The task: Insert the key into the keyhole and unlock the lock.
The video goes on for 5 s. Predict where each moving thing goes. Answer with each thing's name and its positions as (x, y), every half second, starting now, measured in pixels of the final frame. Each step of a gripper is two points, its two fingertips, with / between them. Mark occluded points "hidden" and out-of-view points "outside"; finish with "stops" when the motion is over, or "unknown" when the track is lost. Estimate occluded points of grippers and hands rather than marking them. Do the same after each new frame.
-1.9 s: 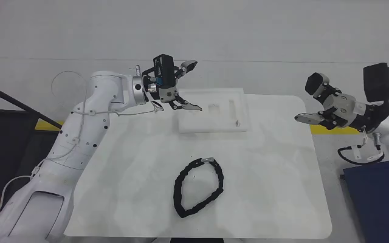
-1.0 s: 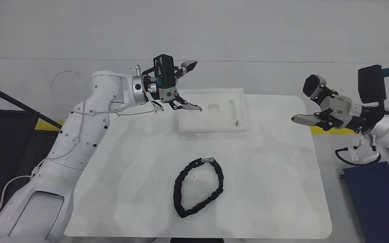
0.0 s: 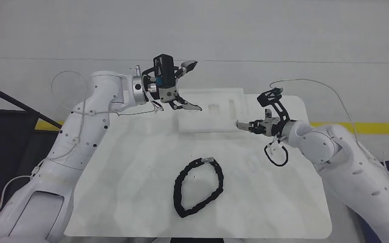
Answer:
small metal key: (237, 123) hidden hidden hidden hidden hidden hidden hidden (239, 120) (243, 116) (251, 110)
robot's right gripper: (236, 126)/(263, 115) (231, 125)/(258, 116) (231, 125)/(258, 116) (223, 127)/(251, 121) (225, 125)/(247, 121) (228, 124)/(242, 122) (229, 124)/(239, 122) (236, 123)/(237, 122) (239, 118)/(240, 118) (243, 114)/(244, 115) (254, 109)/(254, 109)

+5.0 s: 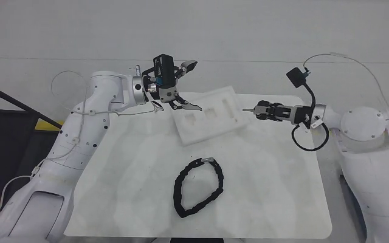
small metal key: (251, 110) (268, 118) (271, 114) stops
robot's left gripper: (195, 61)/(201, 110) (195, 61)/(201, 110) (199, 67)/(204, 116) (207, 111)/(209, 155) (201, 139)/(202, 179) (200, 142)/(201, 179) (200, 142)/(201, 179) (206, 145)/(207, 182) (203, 147)/(204, 181) (205, 149)/(206, 176) (205, 151)/(207, 173)
robot's right gripper: (254, 109)/(254, 109) (272, 116)/(272, 116) (277, 110)/(277, 110) stops

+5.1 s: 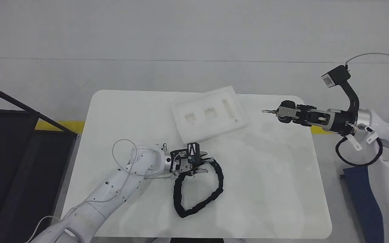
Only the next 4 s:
small metal key: (273, 112) (273, 112) (273, 112) (273, 112) (276, 110) (286, 118) (286, 128) (287, 132) (288, 134)
black chain lock: (198, 187) (198, 186) (200, 179) (211, 163) (228, 148) (236, 144) (247, 144) (253, 141) (252, 143)
robot's left gripper: (205, 152)/(207, 173) (207, 158)/(208, 165) (213, 149)/(213, 150) (229, 142)/(229, 143) (244, 134)/(244, 136) (254, 130)/(254, 131) (268, 129)/(268, 131) stops
robot's right gripper: (277, 110)/(277, 110) (277, 110)/(277, 110) (277, 110)/(277, 110) (277, 110)/(277, 110) (277, 110)/(277, 110) (293, 119)/(293, 119) (290, 130)/(290, 130) stops

